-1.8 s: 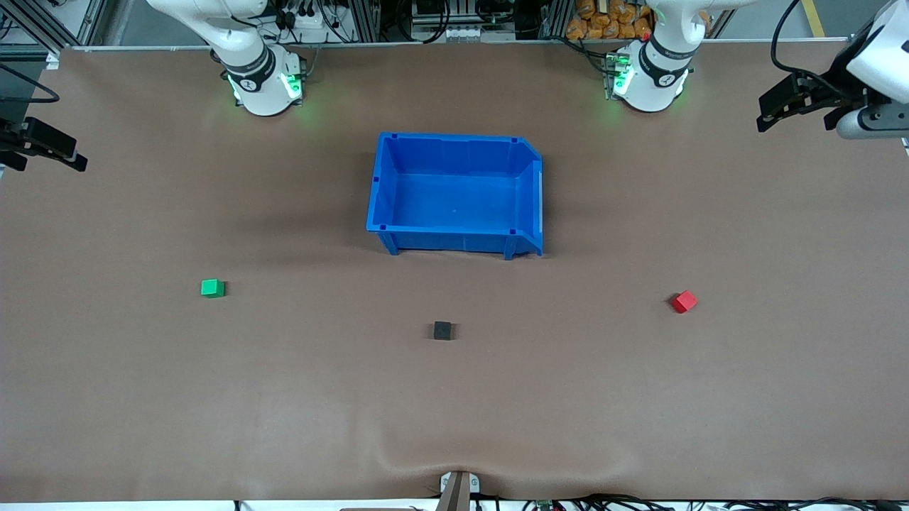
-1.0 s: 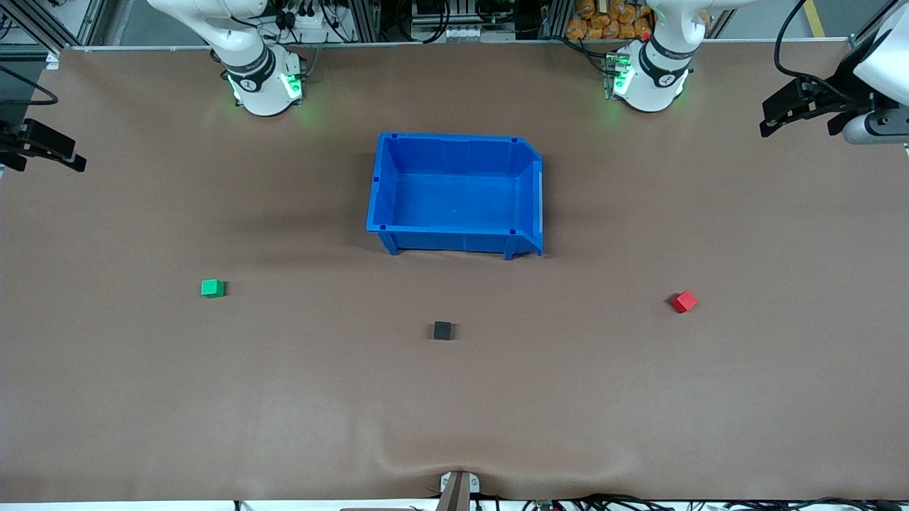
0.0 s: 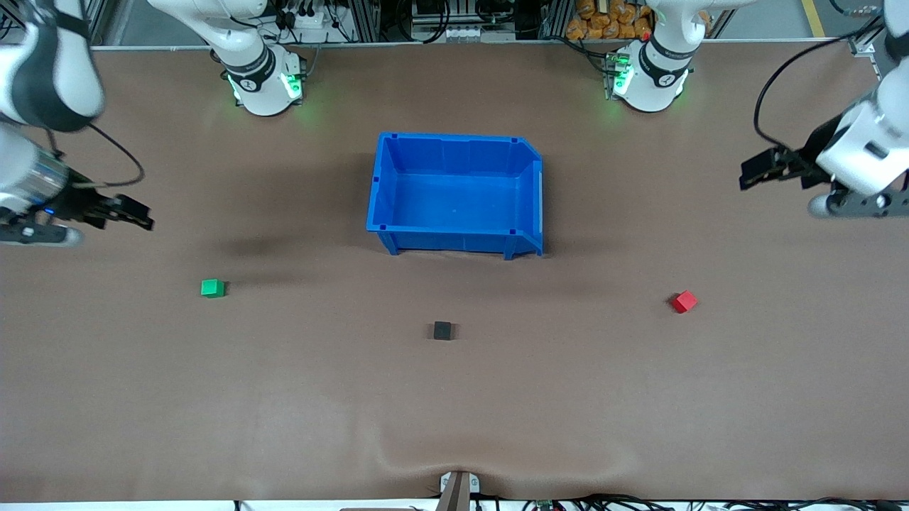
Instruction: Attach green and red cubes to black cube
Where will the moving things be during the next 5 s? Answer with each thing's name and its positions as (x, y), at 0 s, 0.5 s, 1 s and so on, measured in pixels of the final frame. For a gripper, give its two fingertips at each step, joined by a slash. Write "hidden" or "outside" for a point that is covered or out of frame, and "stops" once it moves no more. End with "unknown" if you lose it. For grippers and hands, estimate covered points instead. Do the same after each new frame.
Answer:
green cube: (213, 288) (213, 288) (213, 288) (213, 289) (212, 291) (201, 304) (187, 327) (232, 338) (308, 331) (351, 324) hidden
robot's left gripper: (747, 190)/(806, 188) (729, 220)/(783, 219) (710, 249)/(760, 248) (702, 266)/(751, 264) (695, 275)/(742, 274) (687, 280)/(733, 279) (677, 293)/(719, 292) (670, 305)/(711, 304) (672, 309)/(711, 306) (677, 320)/(710, 304) (680, 322)/(709, 303)
robot's right gripper: (107, 225)/(151, 226) (161, 260)/(200, 257) (196, 285)/(232, 281) (195, 287)/(231, 283) (207, 288)/(223, 286) (190, 308)/(205, 301) (174, 332)/(189, 320) (223, 351)/(234, 335) (306, 339)/(312, 322) (372, 337)/(375, 320) (408, 331)/(411, 315)

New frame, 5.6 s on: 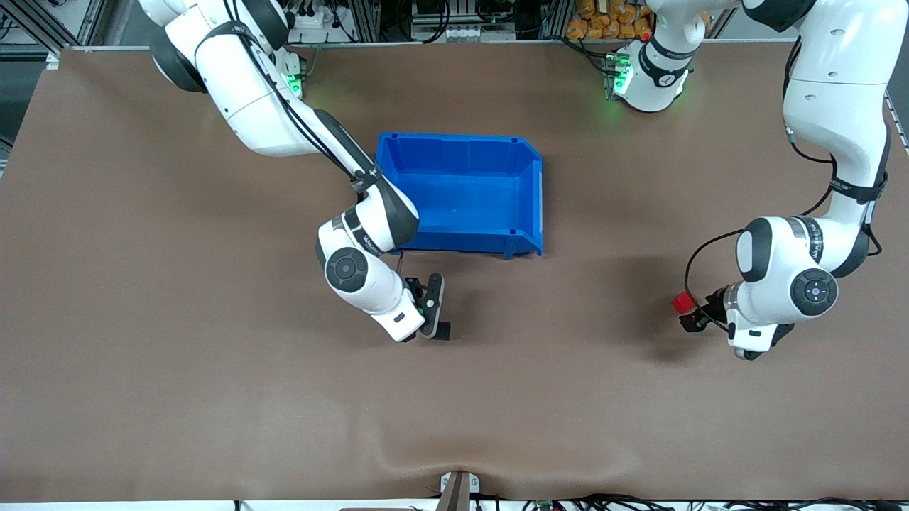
red cube: (685, 301) (684, 302) (681, 303) (678, 307) (678, 312) (644, 311) (589, 315) (544, 319) (499, 324) (461, 328) (455, 327)
robot's left gripper: (688, 321)/(712, 302) (685, 318)/(706, 303) (686, 316)/(700, 305) (682, 320)/(694, 311) (683, 324)/(696, 315) (651, 325)/(662, 313) (593, 325)/(601, 311) (541, 325)/(546, 309) (486, 329)/(487, 313) (471, 333)/(471, 318) (462, 331)/(462, 316)
robot's right gripper: (419, 326)/(422, 310) (421, 329)/(423, 313) (420, 334)/(421, 318) (418, 335)/(419, 319) (419, 337)/(421, 317) (419, 347)/(423, 311) (385, 346)/(397, 308) (293, 393)/(322, 359) (190, 420)/(231, 392) (163, 417)/(209, 398) (134, 400)/(182, 386)

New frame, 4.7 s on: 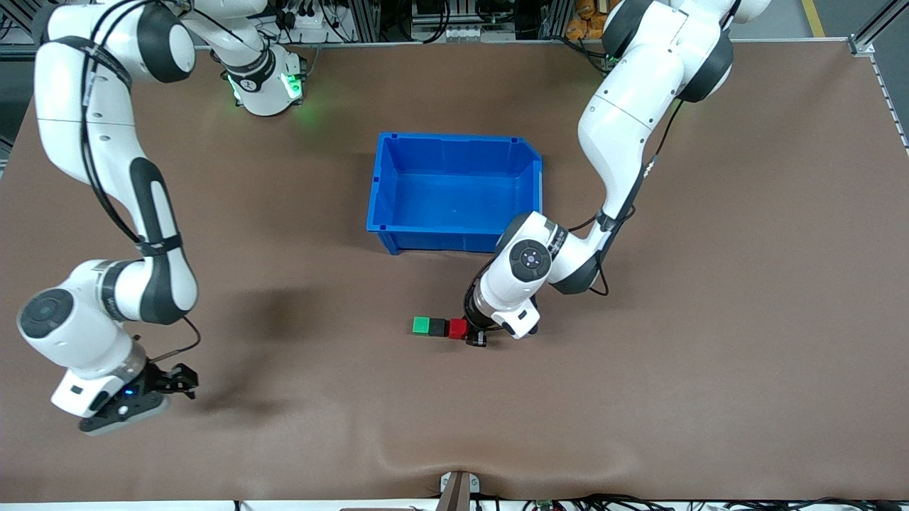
robot's left gripper: (467, 333)/(466, 318) (462, 331)/(462, 316) (466, 338)/(465, 311) (488, 343)/(492, 302) (549, 328)/(560, 283) (608, 280)/(639, 241) (666, 226)/(716, 207) (721, 156)/(778, 149) (737, 130)/(796, 126) (754, 130)/(815, 125) (763, 132)/(826, 126)
robot's right gripper: (145, 414)/(192, 396) (147, 383)/(193, 370) (159, 337)/(203, 324) (166, 302)/(210, 289) (159, 292)/(204, 280) (139, 272)/(186, 259) (94, 233)/(146, 222) (58, 198)/(113, 194) (45, 173)/(101, 174) stops

